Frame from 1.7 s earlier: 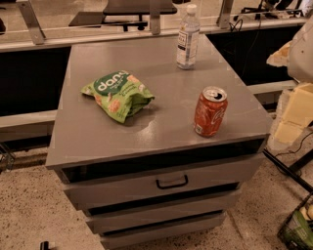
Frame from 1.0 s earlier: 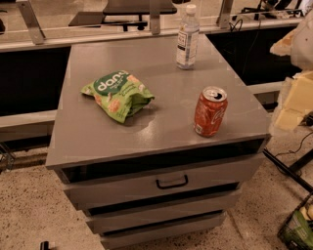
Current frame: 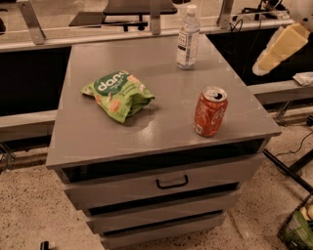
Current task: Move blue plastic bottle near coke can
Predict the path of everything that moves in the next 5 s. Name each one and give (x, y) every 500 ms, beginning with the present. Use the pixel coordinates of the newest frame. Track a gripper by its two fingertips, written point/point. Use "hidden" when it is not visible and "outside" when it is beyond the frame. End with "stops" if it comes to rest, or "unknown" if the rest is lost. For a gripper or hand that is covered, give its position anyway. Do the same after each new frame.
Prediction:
robot gripper with yellow fingers: (256, 72)/(268, 2) (252, 68)/(266, 1) (249, 54)/(260, 0) (243, 36)/(250, 0) (234, 19)/(237, 0) (221, 18)/(225, 0) (218, 21)/(224, 0) (211, 22)/(217, 0) (204, 23)/(211, 0) (197, 25)/(204, 0) (190, 27)/(197, 0)

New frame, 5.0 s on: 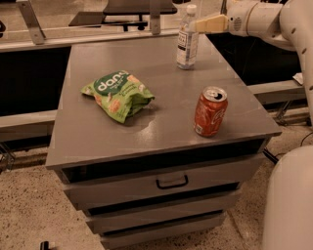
clear plastic tea bottle: (188, 39) (188, 39) (188, 39) (188, 38) (187, 36) (189, 35) (196, 34) (203, 37) (204, 42) (205, 44) (213, 53)
robot gripper with yellow fingers: (190, 27)/(197, 0) (185, 25)/(192, 3) (180, 24)/(188, 6) (176, 21)/(185, 7) (177, 15)/(184, 6) (180, 9)/(187, 4) (189, 4)/(196, 1) (196, 5)/(203, 1) (198, 10)/(205, 3) (201, 13)/(208, 5) (209, 23)/(216, 13)

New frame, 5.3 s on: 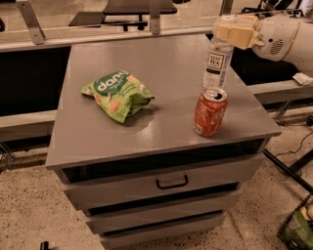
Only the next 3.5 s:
clear plastic tea bottle: (218, 60) (217, 69) (214, 74) (213, 77) stops
robot gripper with yellow fingers: (214, 30)/(220, 20) (215, 40)/(220, 30) (211, 46)/(217, 36) (208, 52)/(213, 40) (204, 57)/(209, 41) (217, 57)/(223, 29) (230, 58)/(237, 17) (255, 47)/(258, 3)

